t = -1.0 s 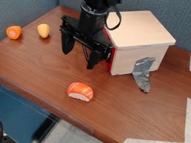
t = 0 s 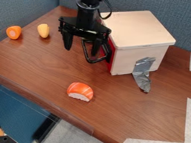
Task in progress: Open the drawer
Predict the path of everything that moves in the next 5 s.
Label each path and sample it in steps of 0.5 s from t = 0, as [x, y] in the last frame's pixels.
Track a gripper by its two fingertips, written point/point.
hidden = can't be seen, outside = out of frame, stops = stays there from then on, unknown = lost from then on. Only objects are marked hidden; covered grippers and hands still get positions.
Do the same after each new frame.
red-fronted wooden drawer: [125, 47] [125, 47] [125, 47] [125, 47] [125, 47] [124, 47] [118, 47] [113, 48] [107, 48] [96, 49] [90, 49]
black robot gripper: [68, 50]/[93, 56] [70, 44]/[94, 48] [70, 47]/[93, 50] [73, 53]/[93, 55] [77, 56]/[93, 57] [81, 58]/[87, 58] [73, 58]/[78, 59] [67, 59]/[73, 60] [60, 59]/[66, 60] [49, 58]/[55, 59] [43, 58]/[49, 59]

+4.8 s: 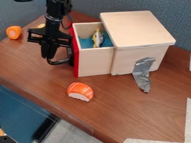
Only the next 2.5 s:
red-fronted wooden drawer: [91, 49] [89, 50] [87, 50] [83, 50] [82, 51] [81, 51]
black robot gripper: [44, 58]/[50, 59] [41, 59]/[48, 60] [39, 58]/[46, 60] [36, 58]/[42, 59] [29, 58]/[44, 61] [24, 58]/[47, 62]

